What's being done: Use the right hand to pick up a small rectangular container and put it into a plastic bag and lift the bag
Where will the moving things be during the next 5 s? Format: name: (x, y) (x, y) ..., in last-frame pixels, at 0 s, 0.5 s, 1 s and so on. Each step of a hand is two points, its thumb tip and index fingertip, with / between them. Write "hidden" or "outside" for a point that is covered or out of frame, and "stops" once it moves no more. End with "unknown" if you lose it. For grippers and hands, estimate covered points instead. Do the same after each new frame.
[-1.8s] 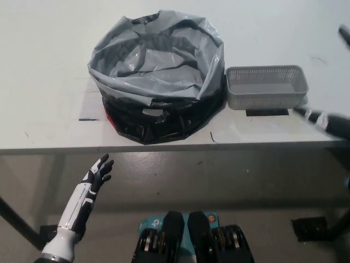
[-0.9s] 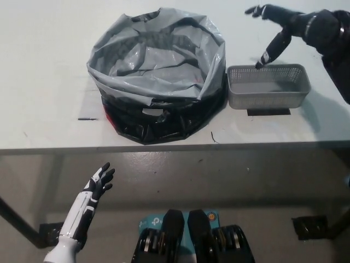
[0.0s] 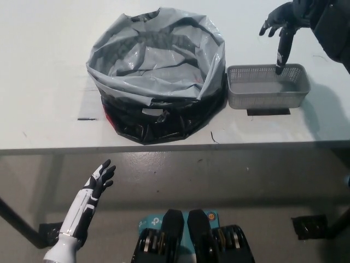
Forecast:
gray perforated rectangular basket: (268, 87) (268, 87) (268, 87) (268, 87) (268, 87) (268, 87) (267, 88) (262, 84) (258, 76) (278, 29) hidden
black and gray plastic bag: (157, 77) (157, 77) (157, 77) (157, 77) (157, 77) (157, 77) (157, 77) (156, 76) (153, 74) stops
left hand: (101, 178)/(109, 160) (101, 177)/(110, 159) (102, 176)/(111, 159) (102, 176)/(111, 158) (102, 174)/(112, 156) (102, 170)/(112, 150) (102, 168)/(113, 147) (102, 166)/(113, 142) stops
right hand: (278, 74)/(260, 35) (276, 87)/(255, 51) (276, 95)/(256, 59) (273, 90)/(256, 50) (272, 90)/(256, 49) (275, 101)/(261, 61) (274, 105)/(261, 65) (263, 100)/(259, 63) (252, 87)/(260, 56) (280, 38)/(290, 21) outside

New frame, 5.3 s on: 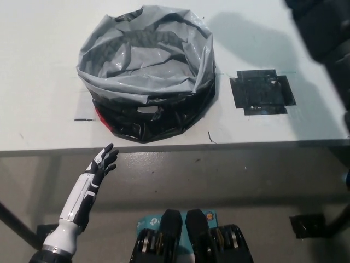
gray perforated rectangular basket: hidden (161, 6) (152, 24) (149, 45) (151, 61) (155, 67) stops
left hand: (102, 167)/(112, 144) (103, 175)/(112, 156) (104, 175)/(113, 155) (105, 173)/(115, 152) (106, 172)/(116, 149) (107, 171)/(116, 146) stops
right hand: outside (144, 8)/(155, 0) (144, 33)/(150, 2) (145, 62)/(147, 15) (147, 72)/(148, 25) (149, 47)/(162, 11) (152, 8)/(181, 0) (170, 21)/(195, 0) (182, 43)/(201, 5) (193, 64)/(210, 26) (201, 61)/(216, 33)

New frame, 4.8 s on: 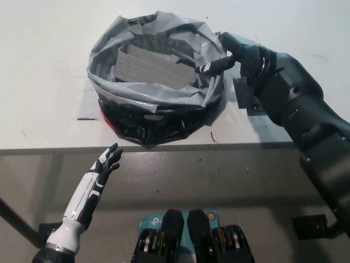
gray perforated rectangular basket: (156, 68) (157, 66) (159, 60) hidden hidden hidden hidden hidden hidden hidden hidden
black and gray plastic bag: (157, 77) (156, 76) (158, 59) (166, 27) (163, 12) (144, 2) (111, 12) (121, 42) (137, 56) stops
left hand: (107, 169)/(116, 144) (107, 169)/(116, 144) (110, 170)/(116, 144) (110, 170)/(117, 144) (111, 170)/(117, 144) (114, 168)/(118, 141) (117, 165)/(121, 138) (121, 165)/(122, 137) (125, 165)/(124, 138) (128, 166)/(126, 138) (130, 166)/(128, 138)
right hand: (196, 70)/(214, 36) (208, 48)/(219, 28) (212, 25)/(227, 18) (219, 0)/(232, 0) outside outside (161, 0)/(175, 0) (165, 3)/(179, 3) (176, 26)/(194, 14) (184, 26)/(206, 5) outside

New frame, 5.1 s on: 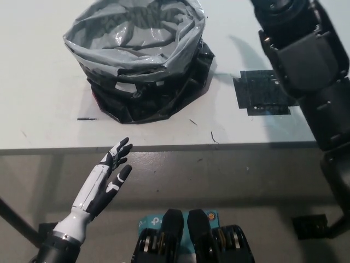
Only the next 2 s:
left hand: (130, 165)/(128, 138) (126, 156)/(129, 132) (127, 148)/(129, 127) (127, 172)/(124, 148) (120, 214)/(116, 191)
right hand: outside (218, 20)/(268, 0) (259, 114)/(289, 41) (256, 177)/(286, 125) (262, 220)/(283, 181)

